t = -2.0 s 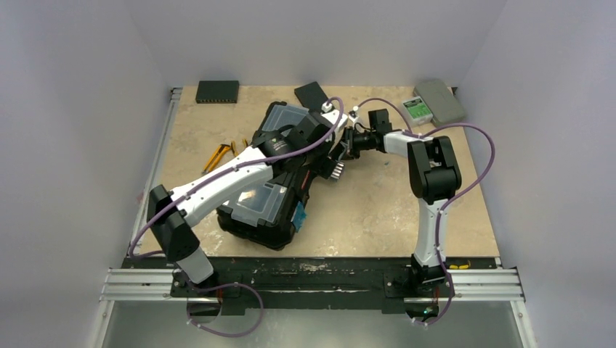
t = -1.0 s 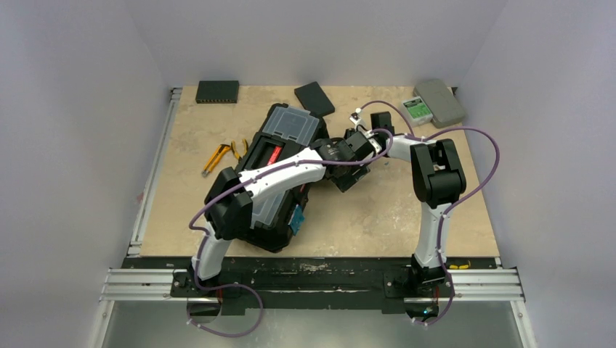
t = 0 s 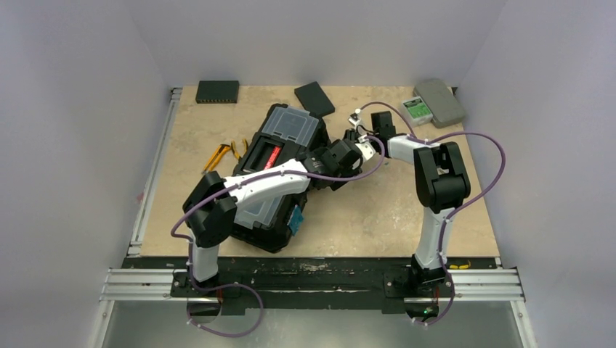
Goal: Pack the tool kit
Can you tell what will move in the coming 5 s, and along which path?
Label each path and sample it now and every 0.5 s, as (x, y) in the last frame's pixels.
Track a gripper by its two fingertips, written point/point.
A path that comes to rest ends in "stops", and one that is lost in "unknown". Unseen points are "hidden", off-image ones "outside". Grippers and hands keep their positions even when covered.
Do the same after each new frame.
robot's left gripper: (325, 159)/(335, 173) (326, 156)/(331, 162) (327, 160)/(327, 161) (330, 161)/(330, 161) (324, 153)/(324, 153) (322, 154)/(323, 154) (314, 148)/(320, 151) (282, 125)/(302, 130) (240, 127)/(268, 123) (247, 132)/(272, 127) (255, 132)/(278, 128)
robot's right gripper: (327, 162)/(327, 162) (326, 164)/(326, 164) (333, 162)/(333, 162) (348, 166)/(353, 169) (344, 161)/(355, 170) (334, 158)/(343, 167) (321, 156)/(329, 166) (318, 152)/(326, 162) stops

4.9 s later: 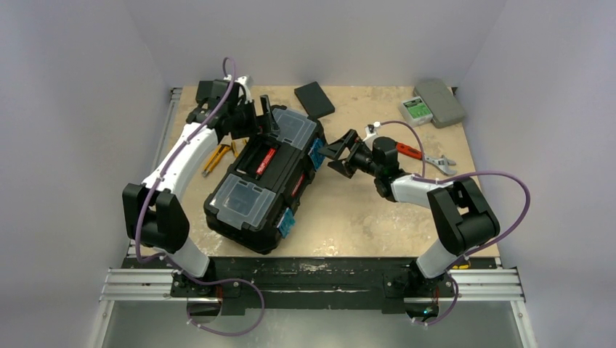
robot's right gripper: (317, 151)/(327, 163) (312, 149)/(320, 161) (312, 148)/(319, 162) (312, 148)/(319, 161) (315, 153)/(322, 166) (315, 155)/(323, 168) (315, 156)/(321, 168) (314, 155)/(321, 170) (320, 156)/(327, 172) (328, 158)/(338, 174) (348, 168)/(362, 180)

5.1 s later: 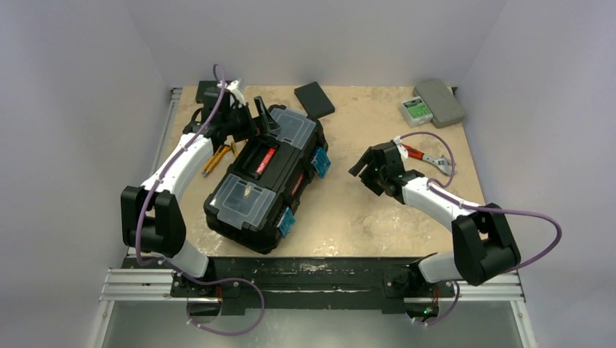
black toolbox with blue latches: (266, 179) (266, 179) (266, 179) (264, 176) (263, 172) (261, 168) (258, 164) (259, 162) (261, 160) (268, 163) (279, 172)
robot's left gripper: (257, 133)/(278, 126) (246, 115)/(252, 113) (255, 120)/(255, 120) (265, 128)/(265, 128) (269, 124)/(269, 124) (267, 122)/(267, 122) (258, 118)/(258, 118) (259, 117)/(259, 117) (260, 117)/(260, 117) (266, 112)/(266, 112) (282, 120)/(282, 120)
robot's right gripper: (350, 171)/(364, 182) (348, 172)/(348, 172) (334, 174)/(334, 174) (327, 177)/(327, 177) (324, 177)/(324, 177) (321, 172)/(321, 172) (315, 158)/(315, 158) (314, 156)/(314, 156) (313, 155)/(313, 155) (314, 154)/(314, 154) (338, 152)/(338, 152)

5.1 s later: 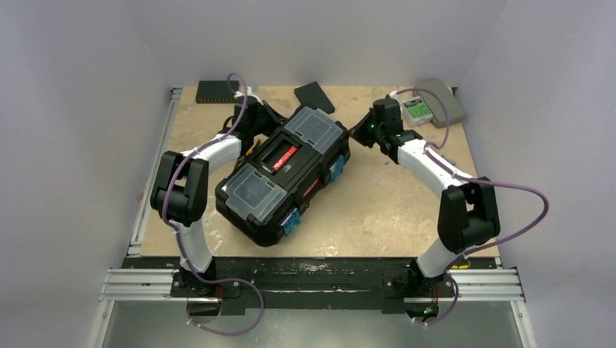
black toolbox with blue latches: (282, 175) (297, 187) (297, 187) (294, 186) (297, 177) (307, 161) (310, 157) stops
robot's left gripper: (293, 123)/(293, 123) (282, 133)/(295, 125) (242, 144)/(265, 136) (221, 176)/(245, 165) (247, 166)/(268, 160) (280, 151)/(301, 145) (246, 151)/(272, 146) (220, 163)/(249, 161) (200, 161)/(228, 155) (196, 163)/(225, 157) (196, 167)/(223, 162)
robot's right gripper: (346, 133)/(346, 133) (347, 118)/(361, 131) (355, 146)/(371, 160) (323, 170)/(339, 182) (324, 153)/(342, 167) (326, 114)/(344, 127) (365, 105)/(389, 110) (388, 155)/(417, 156) (392, 174)/(420, 177) (399, 168)/(426, 172) (400, 165)/(427, 169)

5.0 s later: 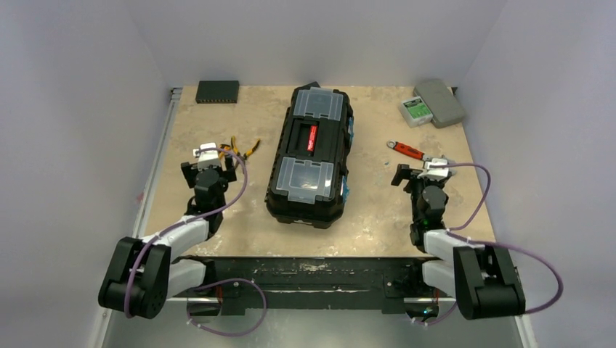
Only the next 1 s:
robot's right gripper: (399, 165)/(426, 169) (393, 160)/(419, 163) (390, 158)/(416, 160)

